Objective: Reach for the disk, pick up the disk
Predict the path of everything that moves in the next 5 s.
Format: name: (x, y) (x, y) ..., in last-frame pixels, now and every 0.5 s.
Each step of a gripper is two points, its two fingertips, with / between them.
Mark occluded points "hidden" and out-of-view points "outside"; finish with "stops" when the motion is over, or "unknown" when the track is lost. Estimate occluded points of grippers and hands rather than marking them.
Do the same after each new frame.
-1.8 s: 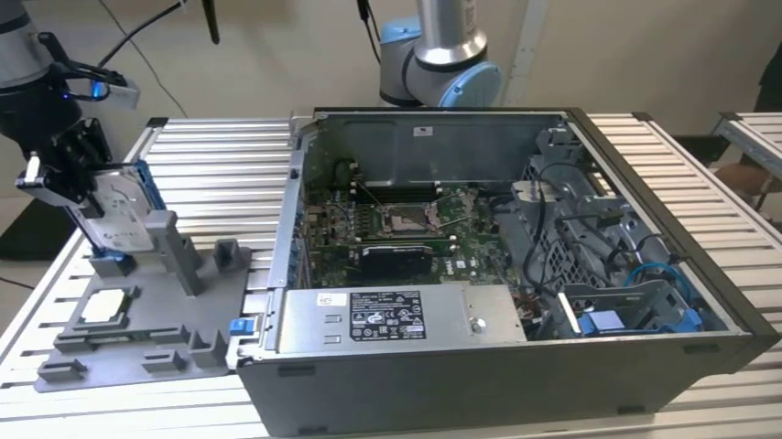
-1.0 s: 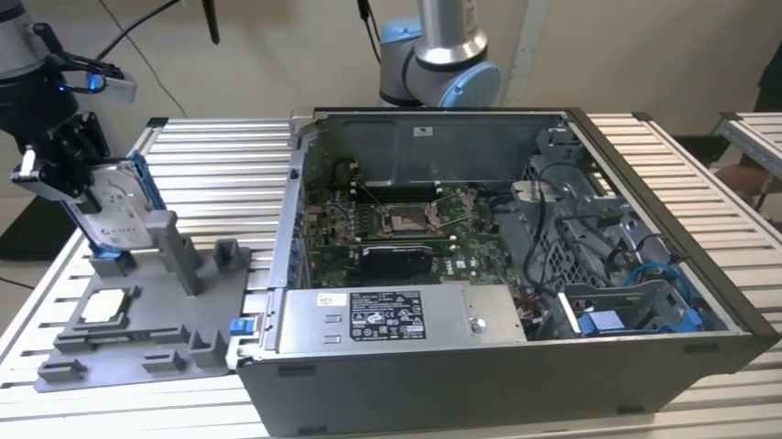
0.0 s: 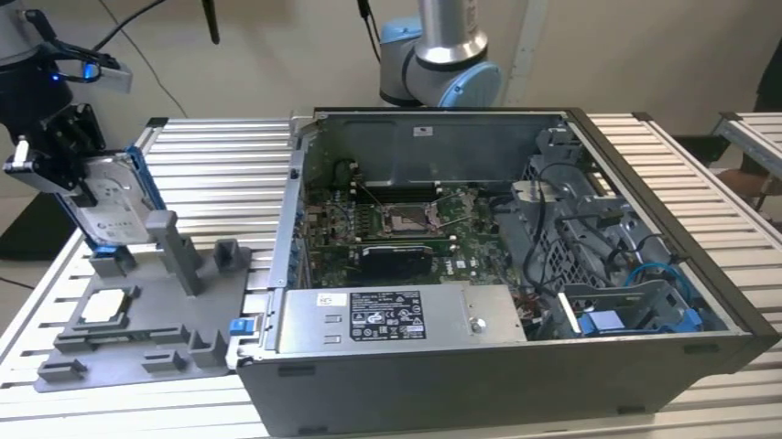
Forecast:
hard disk in blue caddy: (115, 202) (113, 199) (111, 195) (109, 191) (106, 187) (103, 182) (100, 177) (97, 172) (94, 168) (92, 163) (88, 159)
gripper: (101, 213)/(101, 213) (99, 209)/(99, 209) (97, 206)/(97, 206) (95, 203)/(95, 203) (93, 198)/(93, 198) (90, 194)/(90, 194) (88, 190)/(88, 190) (85, 185)/(85, 185) (83, 181)/(83, 181) (80, 176)/(80, 176) (78, 172)/(78, 172)

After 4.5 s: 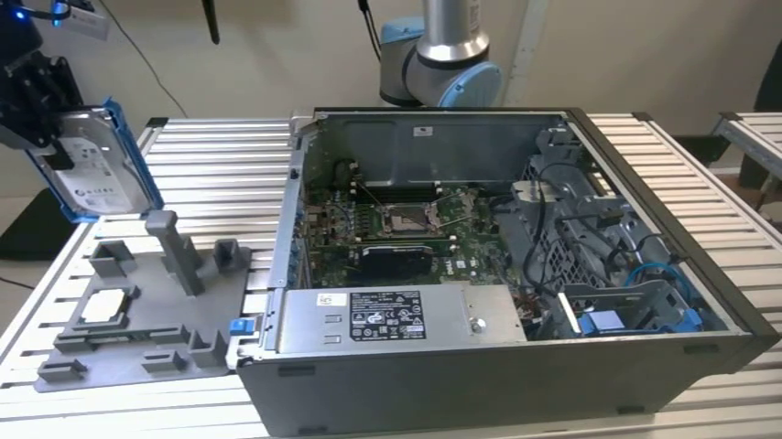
hard disk in blue caddy: (92, 163) (88, 159) (85, 154) (82, 149) (79, 144) (77, 140) (74, 135) (72, 130) (70, 127) (68, 124) (62, 114)
gripper: (80, 176)/(80, 176) (78, 172)/(78, 172) (75, 167)/(75, 167) (72, 162)/(72, 162) (70, 157)/(70, 157) (67, 152)/(67, 152) (64, 148)/(64, 148) (62, 143)/(62, 143) (60, 141)/(60, 141) (59, 138)/(59, 138) (53, 128)/(53, 128)

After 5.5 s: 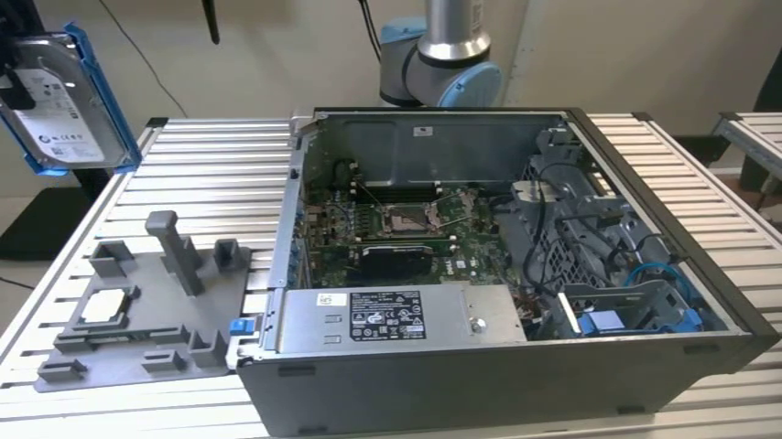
hard disk in blue caddy: (55, 102) (51, 95) (46, 85) (39, 71) (36, 64) (33, 59) (30, 54) (27, 48) (31, 45) (44, 44) (56, 44)
gripper: (47, 117)/(47, 117) (43, 109)/(43, 109) (38, 101)/(38, 101) (29, 85)/(29, 85) (20, 70)/(20, 70) (14, 58)/(14, 58) (14, 58)/(14, 58) (14, 58)/(14, 58) (21, 58)/(21, 58) (33, 58)/(33, 58) (47, 58)/(47, 58)

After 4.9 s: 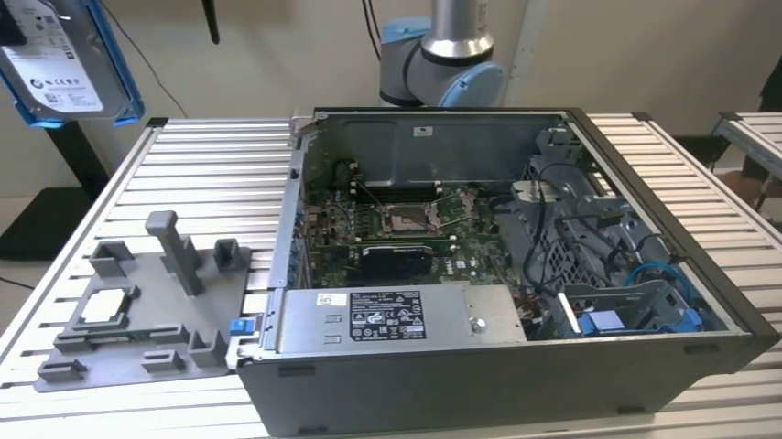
hard disk in blue caddy: (54, 44) (66, 44) (79, 44) (94, 44) (117, 44) (135, 44) (152, 44) (168, 43) (188, 43) (212, 43) (228, 43)
gripper: (44, 58)/(44, 58) (60, 57)/(60, 57) (76, 57)/(76, 57) (94, 57)/(94, 57) (113, 56)/(113, 56) (132, 56)/(132, 56) (151, 56)/(151, 56) (169, 55)/(169, 55) (186, 55)/(186, 55) (219, 54)/(219, 54) (235, 54)/(235, 54)

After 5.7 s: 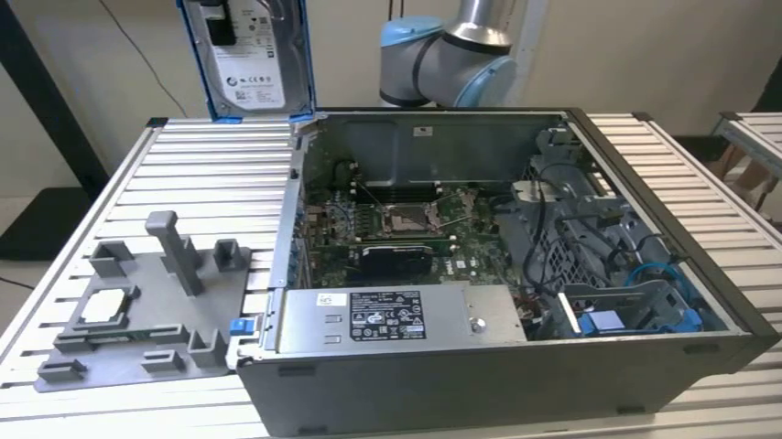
hard disk in blue caddy: (249, 43) (265, 42) (281, 42) (297, 41) (310, 41) (323, 41) (340, 41) (356, 41) (367, 41) (379, 40) (389, 40)
gripper: (258, 54)/(258, 54) (274, 54)/(274, 54) (290, 53)/(290, 53) (305, 53)/(305, 53) (320, 53)/(320, 53) (334, 52)/(334, 52) (348, 52)/(348, 52) (364, 52)/(364, 52) (380, 52)/(380, 52) (389, 52)/(389, 52) (395, 52)/(395, 52)

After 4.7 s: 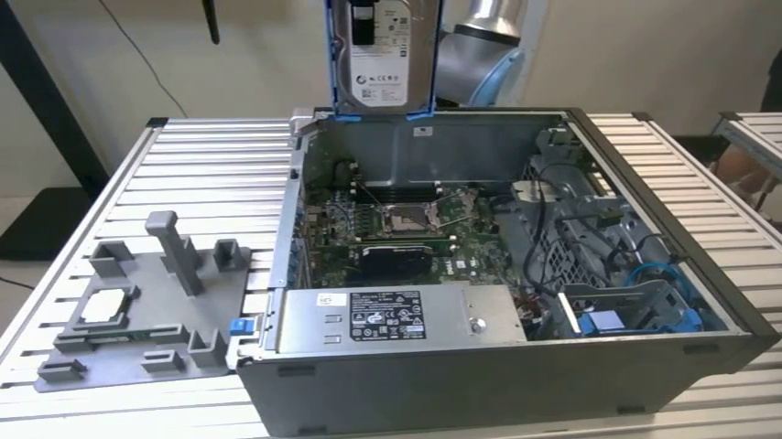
hard disk in blue caddy: (384, 40) (393, 40) (403, 40) (405, 40) (406, 40) (405, 40) (404, 40) (407, 39) (414, 34) (432, 33) (442, 33)
gripper: (391, 52)/(391, 52) (399, 52)/(399, 52) (409, 52)/(409, 52) (411, 52)/(411, 52) (411, 52)/(411, 52) (411, 52)/(411, 52) (411, 52)/(411, 52) (411, 49)/(411, 49) (420, 46)/(420, 46) (438, 44)/(438, 44) (456, 43)/(456, 43)

